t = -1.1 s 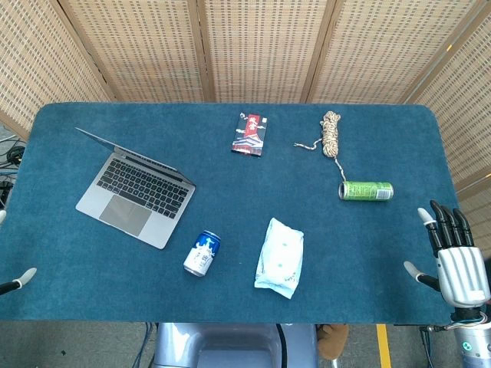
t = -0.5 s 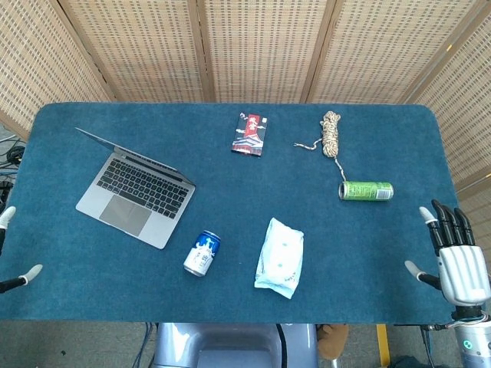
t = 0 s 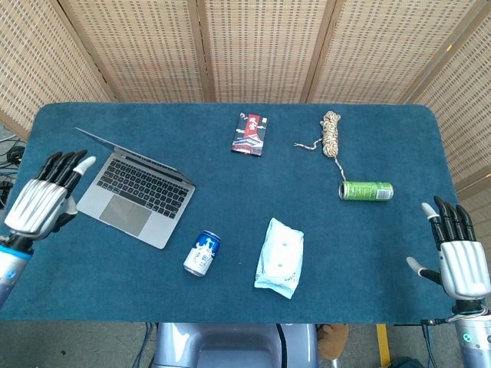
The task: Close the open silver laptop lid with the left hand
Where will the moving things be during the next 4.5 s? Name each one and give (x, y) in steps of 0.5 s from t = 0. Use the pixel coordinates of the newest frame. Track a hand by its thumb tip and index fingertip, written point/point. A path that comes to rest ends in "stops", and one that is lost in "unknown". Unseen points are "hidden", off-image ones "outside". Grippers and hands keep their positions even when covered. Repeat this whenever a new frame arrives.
left robot hand: (71, 199)/(94, 158) (112, 174)/(134, 139) (129, 168)/(149, 140) (128, 172)/(146, 148) (121, 184)/(140, 162) (115, 198)/(136, 178) (119, 212)/(135, 193) (120, 220)/(132, 203) (120, 222)/(131, 205) (94, 202)/(106, 169)

